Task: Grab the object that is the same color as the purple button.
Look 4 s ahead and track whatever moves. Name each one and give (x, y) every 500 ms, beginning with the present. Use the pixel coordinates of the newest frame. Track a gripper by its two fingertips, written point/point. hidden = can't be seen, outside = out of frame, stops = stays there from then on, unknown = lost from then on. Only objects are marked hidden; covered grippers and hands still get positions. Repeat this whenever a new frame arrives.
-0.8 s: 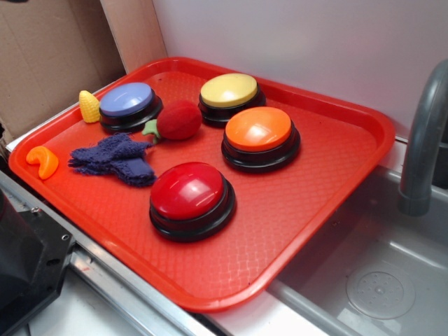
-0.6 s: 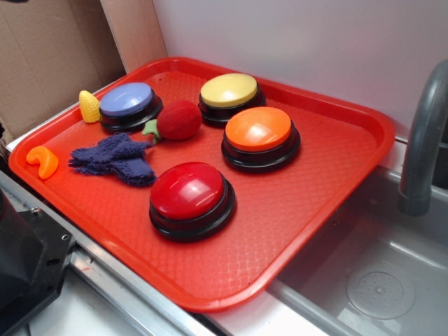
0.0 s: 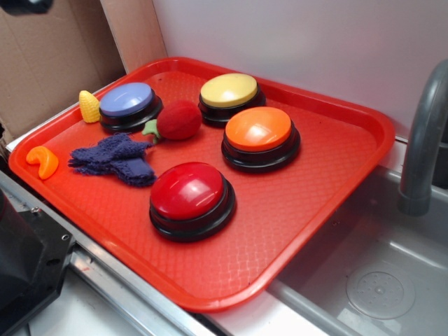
dark purple cloth: (113, 160) (113, 160) (113, 160) (113, 160) (116, 160) (119, 160) (116, 154) (105, 137) (94, 119)
robot's right gripper: outside/(36, 11) (16, 64)/(80, 51) (48, 108)/(107, 87) (76, 137)/(128, 114) (93, 164)/(141, 141) (107, 179)/(153, 155) (112, 176)/(146, 158) (110, 169)/(134, 157) (98, 117)/(124, 111)

